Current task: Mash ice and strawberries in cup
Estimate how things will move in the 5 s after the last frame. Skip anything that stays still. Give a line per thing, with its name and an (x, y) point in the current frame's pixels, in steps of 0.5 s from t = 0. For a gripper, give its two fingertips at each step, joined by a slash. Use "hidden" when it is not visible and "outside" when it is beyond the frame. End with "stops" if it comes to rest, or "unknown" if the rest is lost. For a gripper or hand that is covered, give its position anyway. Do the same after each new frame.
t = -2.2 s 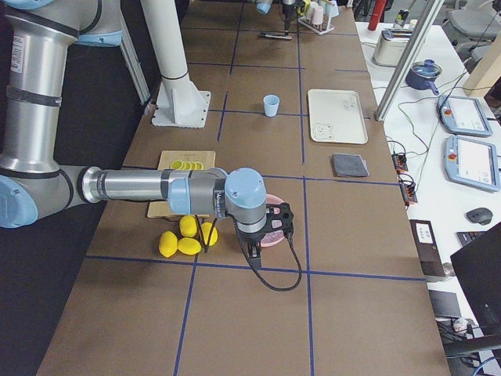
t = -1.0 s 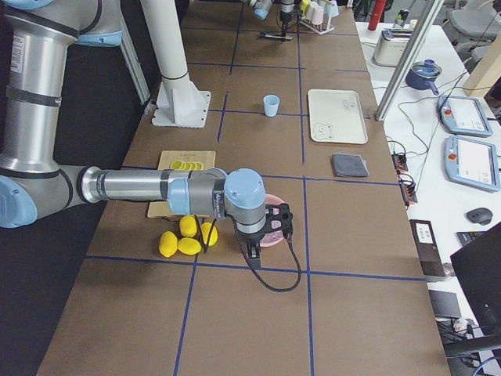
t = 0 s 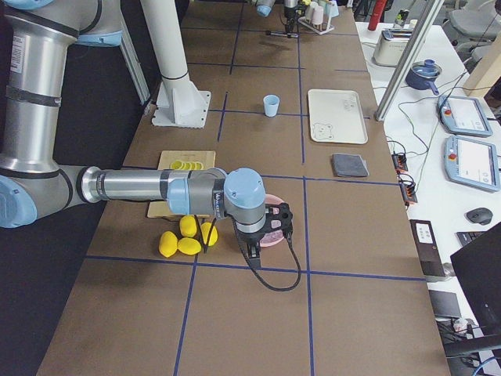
metal muddler with black tip: (282, 34) (299, 29) (300, 37) (292, 48) (281, 60) (274, 71) (276, 77) (275, 82) (273, 86) (275, 85) (279, 81)
robot's left gripper: (295, 37)/(293, 39) (310, 31)/(307, 33) (311, 38)/(306, 39) (300, 53)/(295, 54) (288, 55)/(282, 56) (279, 62)/(273, 63) (282, 68)/(276, 69) (279, 74)/(273, 75) (278, 79)/(272, 80) (280, 76)/(275, 77) (289, 67)/(283, 68)

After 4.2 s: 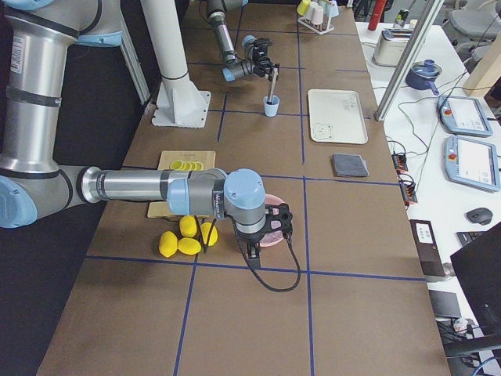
metal muddler with black tip: (272, 88) (276, 83) (281, 79) (285, 75) (287, 64) (289, 53) (290, 41) (284, 33) (279, 24) (274, 20) (271, 27)
robot's left gripper: (278, 79)/(273, 80) (284, 72)/(278, 73) (290, 65)/(285, 67) (293, 68)/(288, 70) (294, 71)/(289, 73) (297, 57)/(293, 60) (302, 39)/(299, 41) (299, 19)/(297, 22) (286, 18)/(286, 20) (283, 23)/(283, 25) (278, 32)/(278, 34)

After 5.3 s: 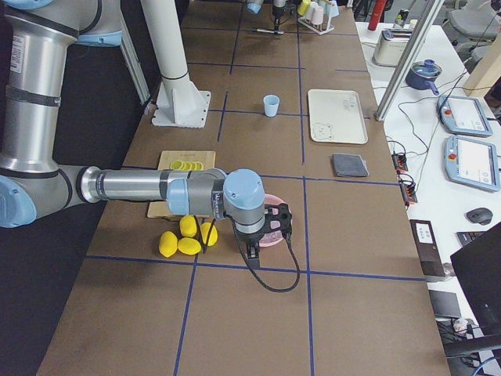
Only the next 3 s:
robot's left gripper: (277, 35)/(276, 37) (277, 33)/(276, 38) (282, 23)/(280, 30) outside/(279, 2) outside stops

